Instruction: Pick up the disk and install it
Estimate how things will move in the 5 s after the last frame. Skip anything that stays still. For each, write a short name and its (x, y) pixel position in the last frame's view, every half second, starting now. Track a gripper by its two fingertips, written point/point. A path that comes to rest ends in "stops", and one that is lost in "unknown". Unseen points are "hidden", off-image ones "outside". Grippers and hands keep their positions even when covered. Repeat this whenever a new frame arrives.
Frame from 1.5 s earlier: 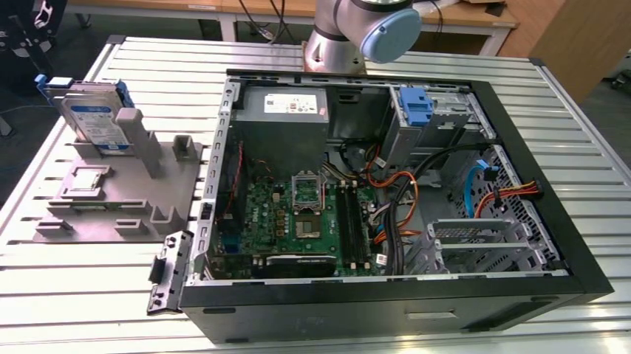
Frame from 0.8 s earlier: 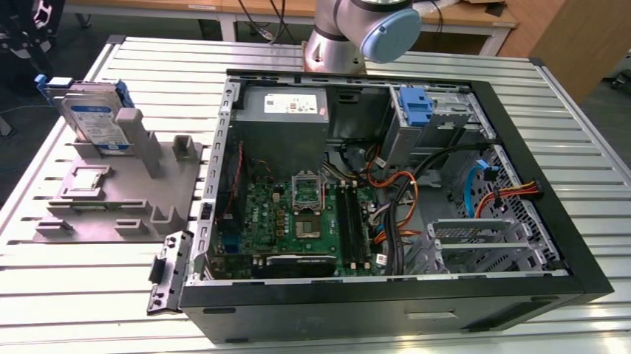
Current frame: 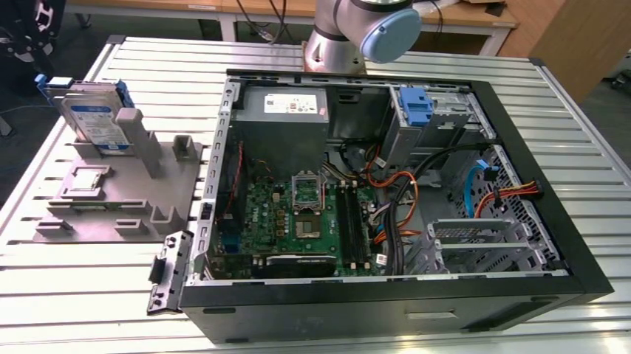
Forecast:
gripper: (48, 73)/(48, 73) (52, 74)/(47, 77) (60, 74)/(43, 84) (67, 72)/(38, 91) (68, 72)/(37, 94) (69, 72)/(40, 95) (71, 70)/(43, 92) (73, 70)/(47, 93) stops

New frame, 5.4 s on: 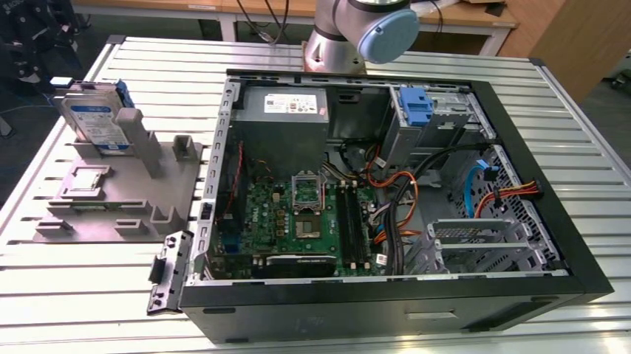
gripper: (76, 70)/(50, 93) (76, 70)/(53, 94) (74, 72)/(52, 96) (70, 73)/(48, 97) (70, 74)/(49, 98) (70, 76)/(50, 100) (70, 76)/(51, 100) (69, 77)/(51, 101) (68, 78)/(51, 102) (69, 80)/(54, 105) (71, 82)/(56, 106)

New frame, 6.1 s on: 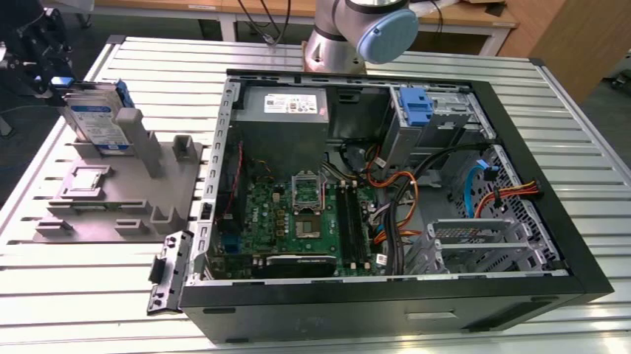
gripper: (71, 85)/(59, 106) (73, 87)/(59, 108) (74, 92)/(63, 109) (75, 94)/(64, 111) stops

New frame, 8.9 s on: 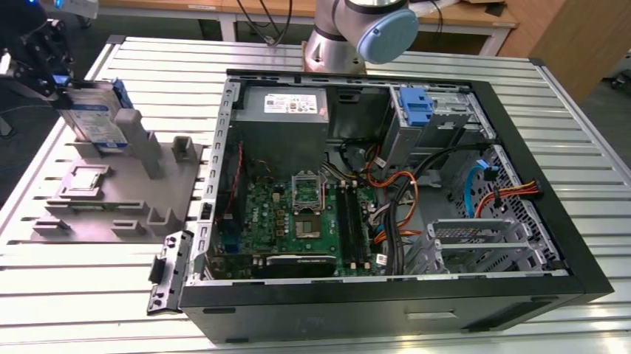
hard disk in blue caddy: (95, 115) (95, 114) (94, 113) (93, 112) (92, 110) (91, 109) (90, 107) stops
gripper: (72, 97)/(64, 109) (72, 96)/(64, 108) (71, 96)/(63, 108) (70, 94)/(62, 106) (69, 92)/(61, 104) (68, 90)/(59, 102) (67, 89)/(58, 101) (65, 86)/(57, 98) stops

